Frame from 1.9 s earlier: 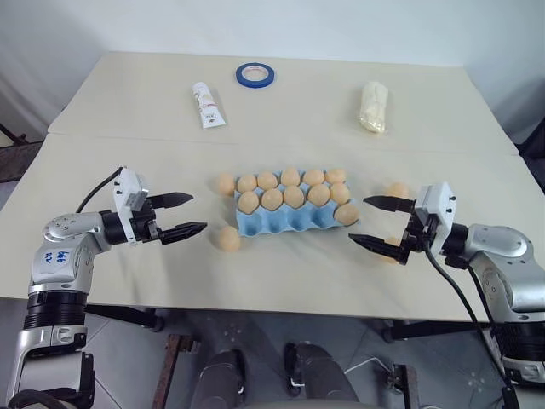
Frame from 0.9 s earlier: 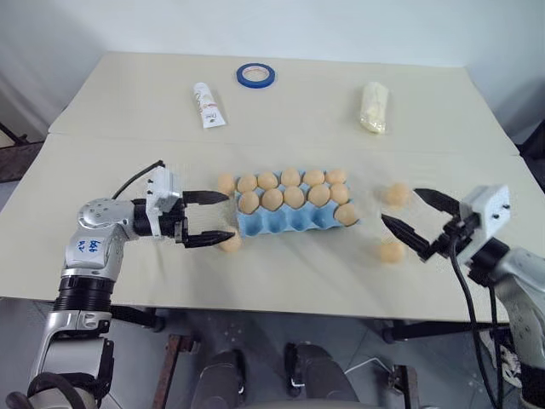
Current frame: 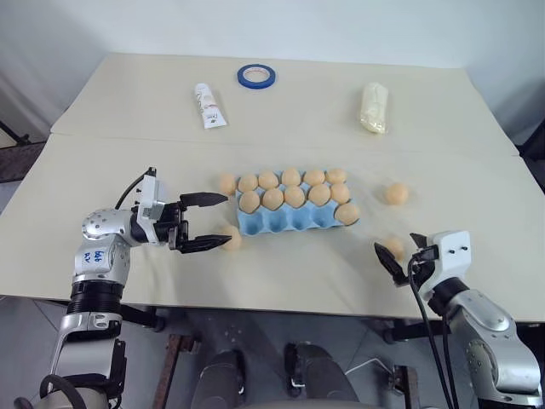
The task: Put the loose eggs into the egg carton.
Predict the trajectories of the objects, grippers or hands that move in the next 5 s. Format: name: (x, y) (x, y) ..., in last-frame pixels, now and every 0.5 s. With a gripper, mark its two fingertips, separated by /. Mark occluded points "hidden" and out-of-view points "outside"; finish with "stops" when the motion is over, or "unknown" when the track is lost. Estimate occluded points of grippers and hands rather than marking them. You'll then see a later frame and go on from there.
brown egg: (391, 251) (393, 242) (329, 194) (326, 210) (323, 215) (321, 214) stops
brown egg: (396, 193) (396, 193) (396, 193) (396, 193) hidden (396, 193) (396, 193) (396, 193) (388, 190) (311, 173) (298, 209)
left gripper: (228, 199)/(232, 238) (223, 198)/(230, 237) (221, 193)/(229, 233) (215, 193)/(224, 232) (215, 191)/(224, 231) (204, 195)/(215, 233) (181, 203)/(194, 241) (176, 203)/(190, 242) (177, 206)/(191, 245) (180, 205)/(193, 244) (182, 206)/(196, 244)
right gripper: (410, 233)/(375, 243) (403, 233)/(376, 237) (338, 185)/(313, 194) (329, 189)/(300, 208) (353, 176)/(321, 199) (441, 219)/(406, 236) (433, 193)/(396, 204) (408, 184)/(373, 191) (399, 184)/(376, 187) (320, 164)/(296, 173) (305, 195)/(284, 209)

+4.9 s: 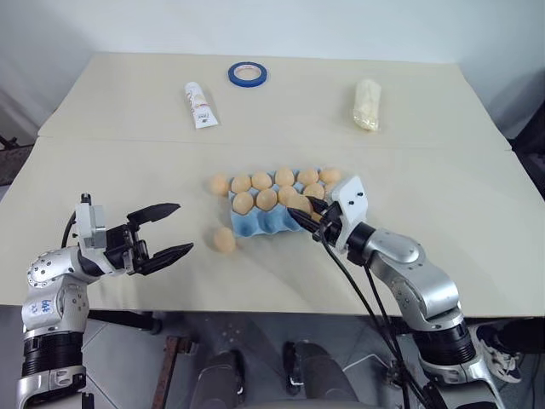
brown egg: (299, 206) (294, 219) (297, 219) (299, 220) (301, 220) (301, 220) (301, 220) (297, 216) stops
brown egg: (224, 239) (221, 242) (225, 241) (230, 239) (233, 239) (234, 244) (227, 245) (235, 206) (249, 202) (264, 210) (272, 215)
left gripper: (181, 205)/(194, 244) (186, 208)/(201, 247) (198, 215)/(222, 243) (210, 222)/(242, 239) (223, 224)/(258, 238) (233, 228)/(258, 238) (230, 228)/(246, 236) (244, 185)/(261, 196) (260, 175)/(278, 191) (274, 176)/(294, 199) (275, 176)/(297, 202)
right gripper: (307, 196)/(287, 208) (301, 190)/(274, 215) (324, 206)/(308, 237) (347, 222)/(342, 259) (358, 230)/(356, 269) (359, 230)/(354, 268) (359, 227)/(353, 265) stops

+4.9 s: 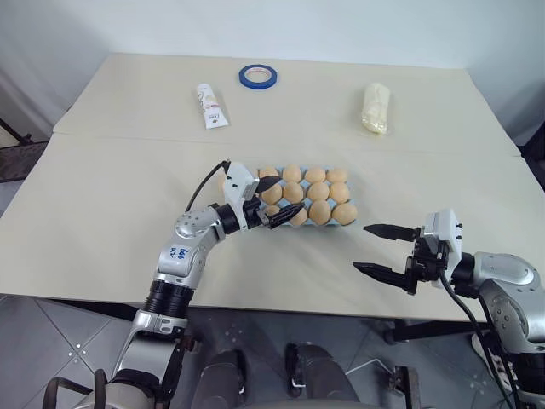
brown egg: (228, 184) (228, 184) (228, 184) (228, 184) (220, 181) (214, 179) (219, 172) (232, 175) (239, 199) (244, 210) (246, 215)
left gripper: (282, 177)/(304, 204) (246, 172)/(270, 197) (209, 167)/(235, 191) (197, 162)/(222, 182) (202, 169)/(229, 188) (206, 172)/(229, 187) (213, 163)/(231, 174) (227, 165)/(244, 181) (228, 180)/(244, 201) (214, 173)/(229, 200) (195, 182)/(212, 210)
right gripper: (363, 228)/(353, 263) (362, 225)/(352, 260) (361, 222)/(352, 257) (359, 220)/(351, 256) (362, 226)/(352, 261) (364, 228)/(353, 264) (364, 226)/(353, 262) (365, 226)/(353, 262) (367, 227)/(354, 261) (370, 225)/(357, 260) (372, 217)/(359, 252)

